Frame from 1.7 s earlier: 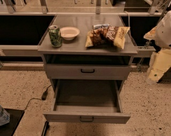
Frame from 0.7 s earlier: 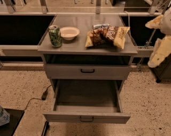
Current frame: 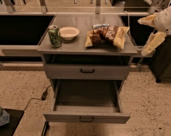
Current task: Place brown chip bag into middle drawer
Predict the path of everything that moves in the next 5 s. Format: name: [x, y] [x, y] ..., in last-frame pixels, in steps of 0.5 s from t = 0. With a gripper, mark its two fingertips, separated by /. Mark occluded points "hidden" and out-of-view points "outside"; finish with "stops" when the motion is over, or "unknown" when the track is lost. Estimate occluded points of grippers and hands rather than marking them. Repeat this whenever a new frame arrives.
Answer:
brown chip bag: [107, 37] [107, 37] [107, 37] [108, 37] [105, 37] [101, 37] [100, 38] [99, 38] [98, 38] [99, 37] [109, 44]
robot gripper with yellow fingers: [138, 21]/[143, 54] [130, 19]/[133, 49] [123, 17]/[124, 44] [124, 20]/[124, 46] [119, 24]/[119, 48] [113, 27]/[113, 49] [112, 28]/[112, 47] [112, 30]/[111, 45] [112, 33]/[111, 43] [113, 34]/[112, 41] [125, 34]/[125, 41]

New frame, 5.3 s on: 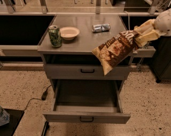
brown chip bag: [118, 50] [121, 60] [112, 75] [110, 77] [106, 84] [105, 92] [106, 95] [104, 93] [104, 91] [104, 88] [101, 89]
robot gripper with yellow fingers: [134, 33]/[135, 40] [141, 38]/[144, 48] [131, 53]/[134, 62] [128, 55]/[131, 65] [120, 67]/[122, 74] [114, 77]/[116, 83] [114, 80]/[116, 86] [112, 80]/[113, 85] [111, 79]/[112, 83] [109, 77]/[111, 81] [107, 79]/[108, 83]

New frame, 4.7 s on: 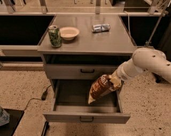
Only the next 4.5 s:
brown chip bag: [103, 87] [99, 90] [95, 93] [94, 92] [94, 92] [93, 93] [94, 93] [95, 96] stops
robot gripper with yellow fingers: [109, 77]/[110, 81] [106, 80]/[107, 84] [103, 83]/[104, 87] [103, 84]/[104, 87] [103, 85]/[104, 88] [104, 87]/[104, 90] [104, 88]/[104, 91] [105, 91]/[105, 93] [105, 91]/[105, 94] [105, 92]/[105, 95]

